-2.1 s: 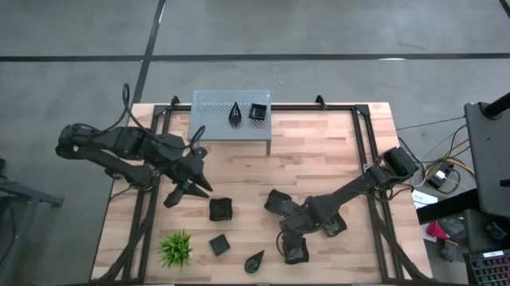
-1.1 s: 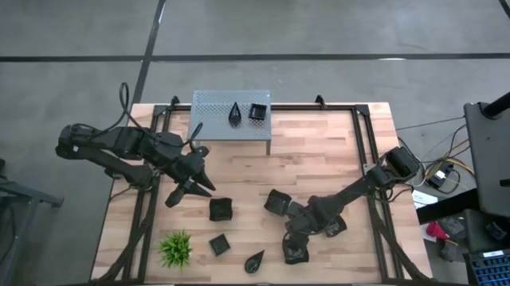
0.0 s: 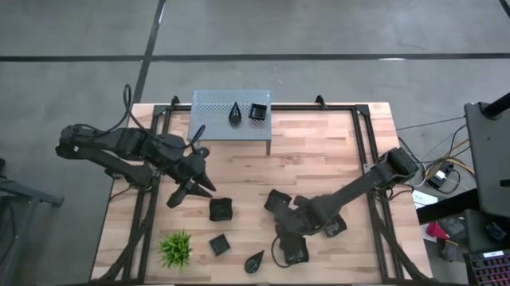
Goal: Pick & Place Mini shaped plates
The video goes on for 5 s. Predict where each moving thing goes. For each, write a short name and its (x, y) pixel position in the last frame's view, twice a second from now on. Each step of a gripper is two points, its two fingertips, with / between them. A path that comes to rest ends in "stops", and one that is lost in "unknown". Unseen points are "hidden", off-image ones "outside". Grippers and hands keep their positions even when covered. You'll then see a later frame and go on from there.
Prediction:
black teardrop mini plate: hidden (265, 223) (254, 225) (249, 226) (246, 226) (245, 226) (244, 225) (242, 222) (240, 191) (239, 160) (237, 130)
robot's left gripper: (214, 191)/(212, 196) (226, 202)/(223, 207) (238, 214)/(235, 219) (241, 223)/(237, 228) (241, 225)/(237, 230) (238, 227)/(237, 229) (236, 229)/(236, 229) (235, 228)/(235, 228) (226, 194)/(226, 194) (229, 159)/(229, 159) (232, 131)/(232, 131)
robot's right gripper: (287, 228)/(287, 228) (266, 229)/(266, 229) (250, 233)/(250, 233) (248, 231)/(248, 231) (245, 233)/(245, 233) (244, 233)/(244, 233) (244, 233)/(244, 233) (240, 227)/(241, 220) (239, 217)/(240, 208) (245, 218)/(245, 207) (246, 209)/(246, 199)

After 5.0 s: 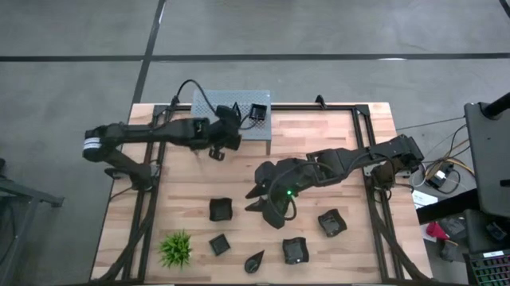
black teardrop mini plate: (237, 130) (240, 125) (240, 125) (239, 123) (237, 117) stops
robot's left gripper: (232, 131)/(232, 131) (233, 124)/(233, 124) (234, 122)/(234, 125) (233, 120)/(233, 123) (234, 119)/(234, 124) (231, 117)/(232, 123) (230, 137)/(230, 143) (227, 187)/(225, 193) (234, 233)/(230, 239) (238, 263)/(234, 268) (245, 275)/(241, 280)
robot's right gripper: (246, 209)/(246, 199) (244, 204)/(245, 193) (243, 203)/(244, 193) (243, 204)/(244, 193) (243, 204)/(244, 193) (244, 204)/(245, 193) (243, 201)/(245, 191) (261, 225)/(262, 215) (281, 244)/(282, 233) (287, 236)/(291, 227) (287, 237)/(291, 228)

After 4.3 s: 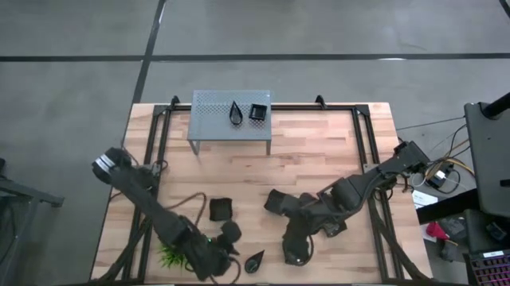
black teardrop mini plate: (253, 262) (253, 262) (253, 262) (254, 262) (254, 262) (254, 262) (251, 260) (247, 255) (243, 240) (245, 196) (245, 156)
robot's left gripper: (238, 254)/(234, 259) (243, 273)/(239, 278) (246, 272)/(243, 276) (249, 268)/(246, 272) (249, 265)/(245, 268) (248, 264)/(244, 266) (245, 267)/(245, 267) (244, 268)/(244, 268) (236, 253)/(236, 253) (239, 211)/(239, 211) (241, 158)/(241, 158)
robot's right gripper: (284, 238)/(288, 229) (287, 237)/(291, 228) (287, 237)/(291, 228) (287, 237)/(291, 228) (287, 237)/(291, 228) (286, 237)/(291, 228) (285, 236)/(290, 227) (285, 235)/(290, 227) (281, 235)/(286, 227) (278, 233)/(283, 224) (276, 232)/(280, 222)

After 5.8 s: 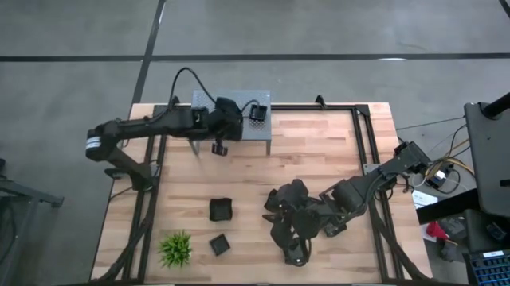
black teardrop mini plate: (237, 122) (239, 139) (240, 156) (241, 169) stops
robot's left gripper: (235, 126)/(235, 126) (235, 159)/(235, 159) (236, 180)/(236, 180) stops
robot's right gripper: (263, 216)/(268, 206) (258, 189)/(265, 183) (246, 175)/(253, 172) (245, 171)/(253, 167) (246, 171)/(253, 167) (246, 170)/(253, 167) (246, 171)/(254, 168) (244, 174)/(252, 172) (242, 173)/(249, 170) (243, 169)/(247, 168) (244, 169)/(244, 169)

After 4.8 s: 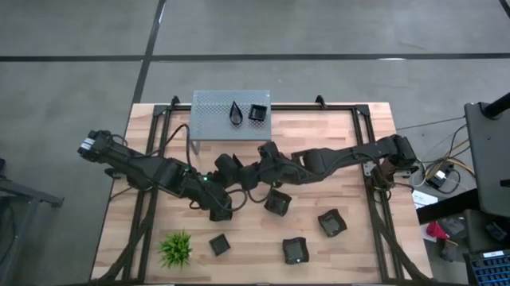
black teardrop mini plate: (238, 169) (237, 169) (236, 168) (235, 163) (233, 153) (234, 133) (235, 119) (234, 115) stops
robot's left gripper: (235, 180)/(235, 180) (237, 178)/(237, 178) (233, 174)/(233, 174) (233, 173)/(232, 174) (232, 158)/(230, 165) (220, 153)/(220, 163) (212, 155)/(210, 165) (204, 157)/(203, 165) stops
robot's right gripper: (244, 169)/(244, 169) (244, 171)/(244, 171) (243, 168)/(243, 168) (240, 162)/(240, 162) (240, 153)/(240, 153) (243, 131)/(243, 131) (246, 118)/(246, 118) (240, 113)/(240, 113) stops

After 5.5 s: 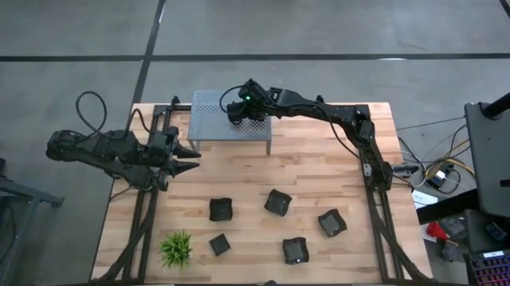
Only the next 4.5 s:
robot's left gripper: (201, 156)/(200, 164) (203, 157)/(202, 165) (208, 160)/(207, 167) (211, 160)/(210, 168) (212, 162)/(212, 170) (215, 167)/(214, 174) (222, 171)/(221, 178) stops
robot's right gripper: (238, 111)/(243, 110) (234, 115)/(239, 113) (233, 146)/(237, 144) (234, 174)/(238, 171) (262, 204)/(264, 201) (285, 236)/(287, 233) (297, 267)/(300, 264) (294, 267)/(296, 266) (310, 257)/(312, 257) (308, 248)/(310, 248)

